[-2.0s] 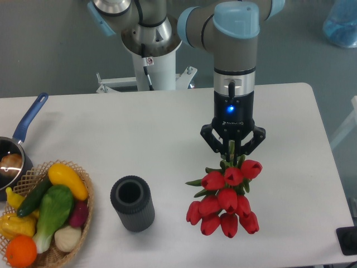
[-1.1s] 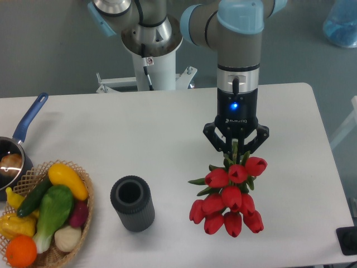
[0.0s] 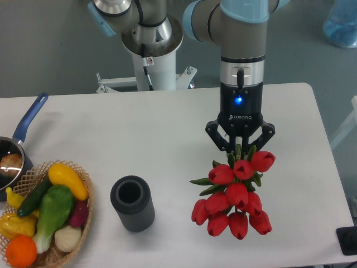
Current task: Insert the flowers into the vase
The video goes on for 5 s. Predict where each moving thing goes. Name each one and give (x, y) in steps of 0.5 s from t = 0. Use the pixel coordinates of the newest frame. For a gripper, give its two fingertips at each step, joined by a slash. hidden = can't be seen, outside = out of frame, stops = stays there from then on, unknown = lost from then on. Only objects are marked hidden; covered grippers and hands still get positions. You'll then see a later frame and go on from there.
red tulip bouquet: (234, 192) (209, 188) (160, 174) (105, 164) (103, 146) (107, 139) (110, 133) (114, 129) (123, 124) (128, 124) (132, 129)
gripper: (243, 169)/(238, 169) (221, 171)/(216, 170) (185, 171)/(180, 170) (137, 176)/(134, 173) (127, 165)/(124, 163) (127, 164)/(125, 163) (121, 164)/(120, 163) (124, 164)/(124, 163) (123, 159)/(123, 159) (125, 162)/(125, 162) (131, 166)/(131, 166)

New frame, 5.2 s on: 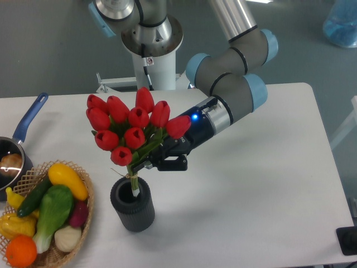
red tulip bouquet: (134, 131) (131, 135) (128, 143) (129, 152) (132, 159) (134, 164) (135, 168) (135, 170) stops
gripper: (132, 168)/(132, 168) (129, 169)/(129, 169) (124, 173)/(124, 173) (125, 180)/(125, 180) (129, 186)/(129, 186) (132, 189)/(132, 189) (131, 191)/(131, 191) stops

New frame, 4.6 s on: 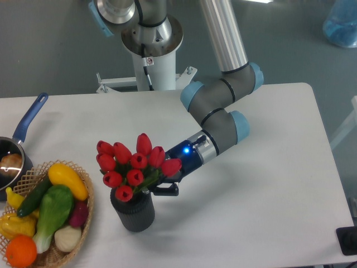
red tulip bouquet: (135, 171) (135, 171) (142, 169) (148, 166) (146, 163) (143, 161) (135, 169) (127, 178) stops
gripper: (132, 193)/(132, 192) (133, 194)/(131, 191) (135, 196)/(130, 188) (138, 199)/(128, 184) (139, 198)/(128, 181) (139, 199)/(127, 181) (139, 199)/(127, 181) (142, 200)/(128, 178) (143, 200)/(127, 176) (174, 195)/(150, 168) (223, 175)/(194, 156)

